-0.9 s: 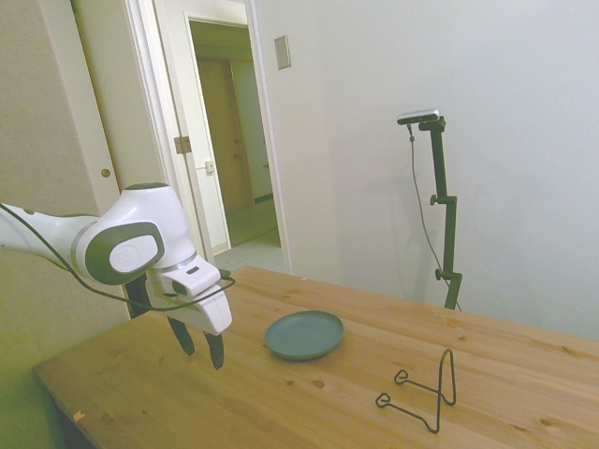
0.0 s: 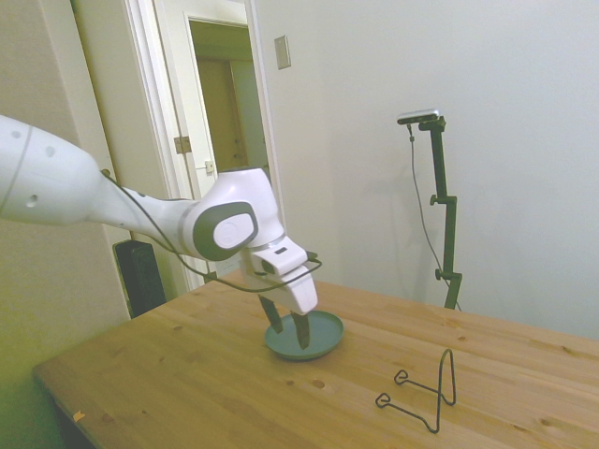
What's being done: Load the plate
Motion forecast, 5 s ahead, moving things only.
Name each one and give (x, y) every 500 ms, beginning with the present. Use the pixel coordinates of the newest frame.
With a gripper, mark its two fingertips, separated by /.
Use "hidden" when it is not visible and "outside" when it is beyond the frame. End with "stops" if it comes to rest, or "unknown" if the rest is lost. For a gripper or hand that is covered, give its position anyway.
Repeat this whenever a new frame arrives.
teal plate: (304, 335) (304, 335) (304, 335) (304, 335) (304, 335) (304, 335) (304, 335) (297, 336) (287, 320) (305, 297) (355, 306)
gripper: (303, 342)/(280, 328) (340, 346)/(317, 328) (334, 353)/(311, 332) (333, 355)/(310, 332) (331, 357)/(309, 333) (330, 359)/(314, 341) (325, 357)/(317, 348) (320, 350)/(320, 350) (310, 325)/(310, 325) (325, 280)/(325, 280) (378, 276)/(378, 276)

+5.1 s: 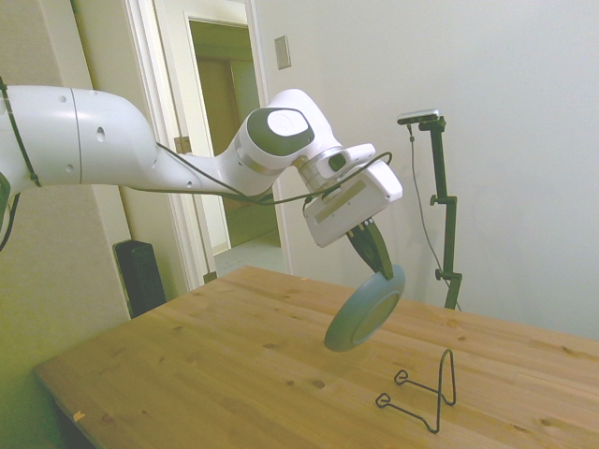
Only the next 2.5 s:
teal plate: (365, 308) (418, 329) (430, 353) (423, 355) (417, 357) (412, 358)
gripper: (385, 274)/(385, 274) (442, 284)/(442, 284) (458, 309)/(458, 309) (442, 326)/(442, 326) (437, 326)/(437, 326) (441, 326)/(432, 330)

